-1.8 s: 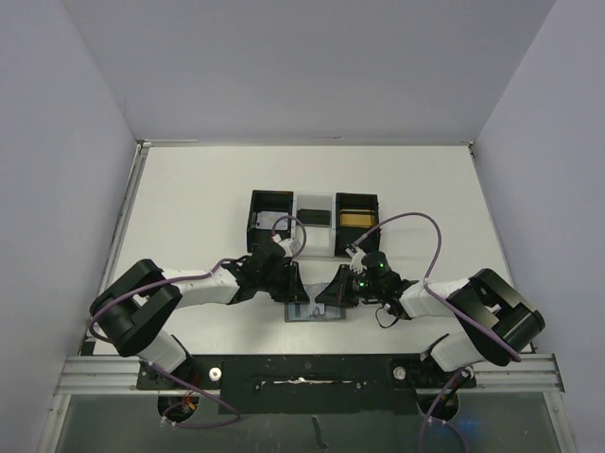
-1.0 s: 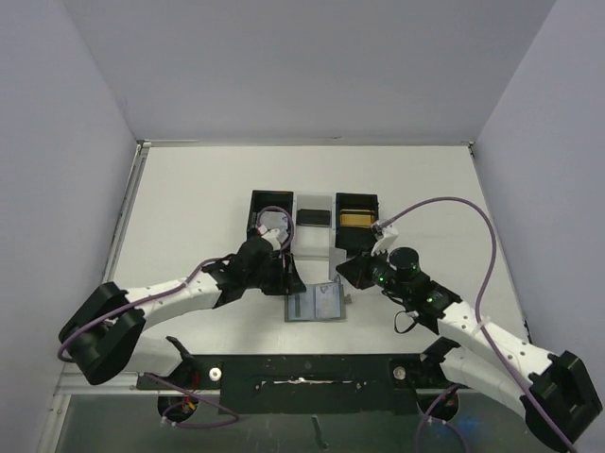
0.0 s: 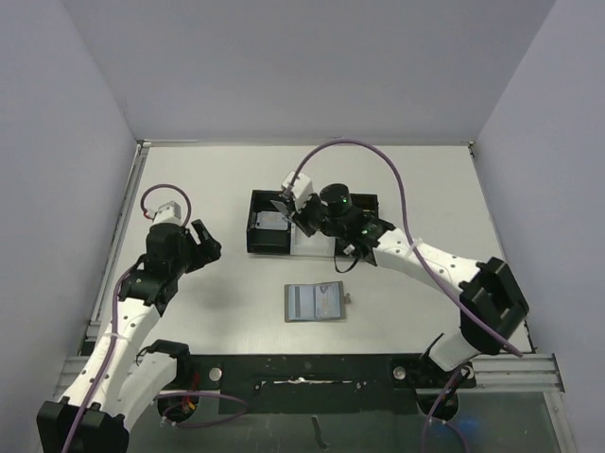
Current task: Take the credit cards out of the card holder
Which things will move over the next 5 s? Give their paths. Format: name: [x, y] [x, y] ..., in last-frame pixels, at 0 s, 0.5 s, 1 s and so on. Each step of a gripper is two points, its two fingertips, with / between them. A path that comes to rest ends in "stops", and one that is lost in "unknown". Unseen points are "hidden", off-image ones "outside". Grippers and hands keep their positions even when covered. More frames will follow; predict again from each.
silver credit card: [283, 210] [275, 217] hidden hidden hidden [270, 222] hidden hidden hidden hidden hidden
robot's left gripper: [197, 253]/[219, 245] [186, 249]/[208, 240] [184, 249]/[206, 240] [183, 249]/[205, 239] [183, 250]/[205, 240] [184, 252]/[207, 242] [184, 251]/[207, 241] [183, 253]/[206, 243] [184, 253]/[206, 243] [184, 253]/[207, 243] [192, 256]/[215, 247]
robot's right gripper: [286, 215]/[286, 215] [270, 216]/[270, 216] [271, 210]/[271, 210] [271, 216]/[273, 208] [271, 221]/[274, 210] [262, 218]/[263, 218] [259, 222]/[260, 222] [264, 230]/[265, 230] [262, 224]/[271, 222] [261, 236]/[273, 232] [263, 236]/[274, 232]

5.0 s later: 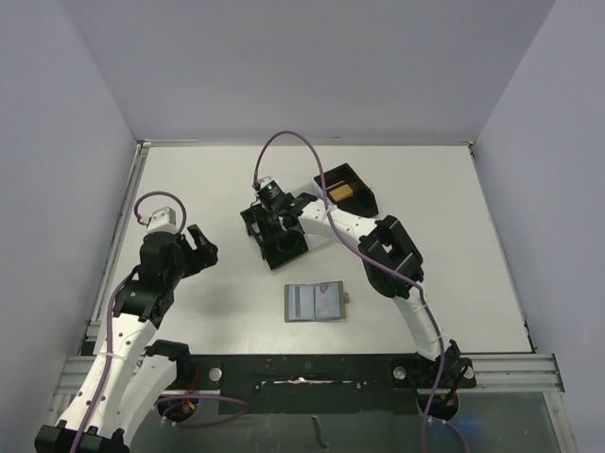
robot's left gripper: [192, 256]/[215, 247] [198, 256]/[219, 246] [223, 248]/[241, 239] [242, 245]/[258, 236] [248, 248]/[263, 239] [248, 242]/[264, 233] [231, 236]/[249, 228] [292, 270]/[303, 268] [313, 286]/[319, 284] [316, 295]/[322, 294] [312, 296]/[319, 294]
robot's right gripper: [263, 236]/[274, 232] [245, 214]/[257, 212] [295, 189]/[312, 188] [328, 193]/[348, 194] [321, 214]/[336, 215] [314, 237]/[331, 237] [324, 228]/[344, 229] [320, 291]/[330, 292] [330, 302]/[332, 303] stops

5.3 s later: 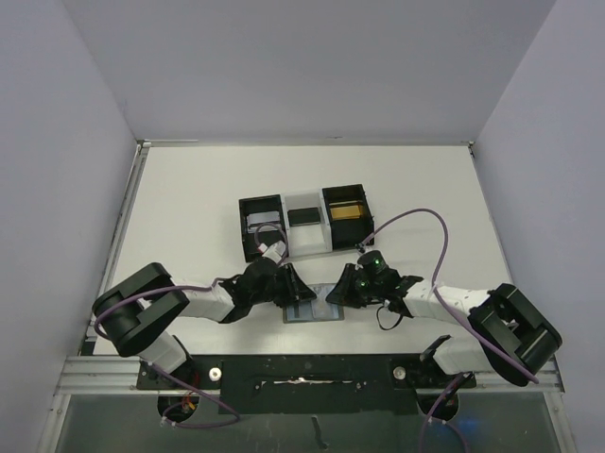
silver credit card: [322, 301] [321, 301] [320, 301] [319, 301] [318, 301] [316, 301] [313, 302] [311, 301] [297, 297] [285, 292] [281, 283]
robot's left gripper: [313, 297]/[316, 295] [313, 295]/[313, 295] [310, 296]/[310, 296] [307, 297]/[314, 294] [311, 296]/[311, 296] [308, 297]/[308, 297] [306, 298]/[306, 298] [311, 298]/[311, 298] [294, 293]/[294, 293] [282, 288]/[282, 288] [279, 281]/[279, 281]
robot's right gripper: [326, 300]/[328, 301] [326, 300]/[328, 301] [323, 299]/[326, 301] [323, 299]/[326, 300] [324, 299]/[326, 300] [328, 298]/[331, 299] [316, 293]/[319, 294] [316, 300]/[319, 301] [326, 294]/[330, 295] [306, 289]/[310, 290] [314, 285]/[323, 286]

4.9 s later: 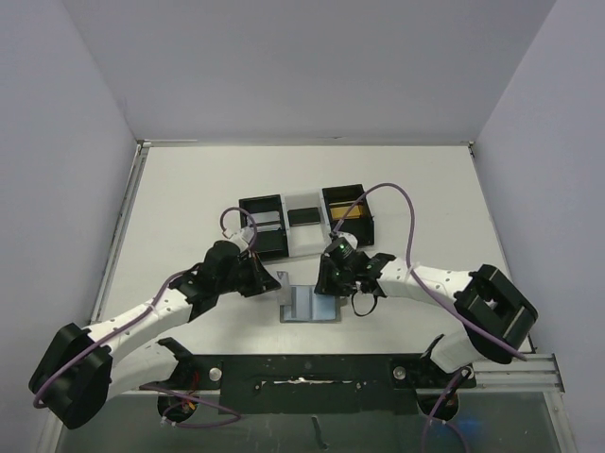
silver credit card: [284, 288] [273, 271] [263, 258] [263, 253] [265, 256] [267, 258] [267, 262] [268, 260] [269, 257] [266, 245] [263, 232]
robot's left gripper: [280, 284]/[280, 284] [271, 270]/[271, 270] [260, 252]/[260, 252] [259, 255]/[259, 255] [260, 253]/[260, 253] [262, 256]/[262, 256] [263, 254]/[263, 254] [263, 252]/[263, 252] [263, 248]/[263, 248] [257, 239]/[261, 240] [206, 231]/[225, 225]
robot's right gripper: [315, 291]/[321, 292] [314, 259]/[332, 261] [318, 242]/[330, 240] [284, 252]/[287, 249] [274, 259]/[273, 257] [271, 258]/[271, 257] [271, 259]/[271, 259] [273, 261]/[273, 260] [270, 259]/[270, 258] [271, 256]/[271, 256] [289, 221]/[289, 221]

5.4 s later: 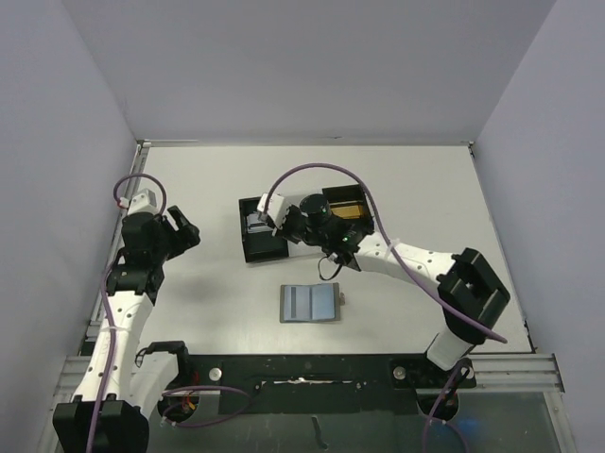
robot's right gripper: [272, 221]/[272, 221] [261, 212]/[261, 212] [262, 216]/[262, 216] [260, 216]/[260, 216] [262, 219]/[263, 216] [262, 229]/[265, 218] [256, 219]/[266, 200] [285, 199]/[316, 186] [297, 246]/[328, 249] [287, 282]/[308, 283] [288, 296]/[309, 297]

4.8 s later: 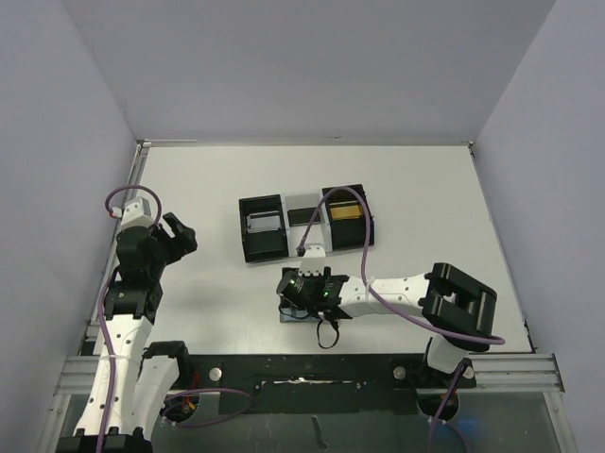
grey card holder: [311, 303] [308, 302] [303, 301] stops
robot's left gripper: [169, 240]/[192, 230] [172, 240]/[194, 231] [194, 241]/[213, 235] [263, 280]/[272, 279] [278, 292]/[286, 290] [279, 288]/[286, 286] [287, 291]/[289, 290] [290, 295]/[294, 293] [300, 294]/[307, 292] [299, 293]/[309, 291] [288, 292]/[297, 290]
robot's right gripper: [286, 294]/[307, 295] [287, 294]/[307, 295] [294, 293]/[297, 293] [296, 292]/[296, 292] [296, 292]/[296, 292] [296, 292]/[296, 292] [296, 292]/[297, 292] [304, 280]/[312, 281] [327, 278]/[339, 281] [316, 277]/[328, 279] [308, 281]/[315, 282]

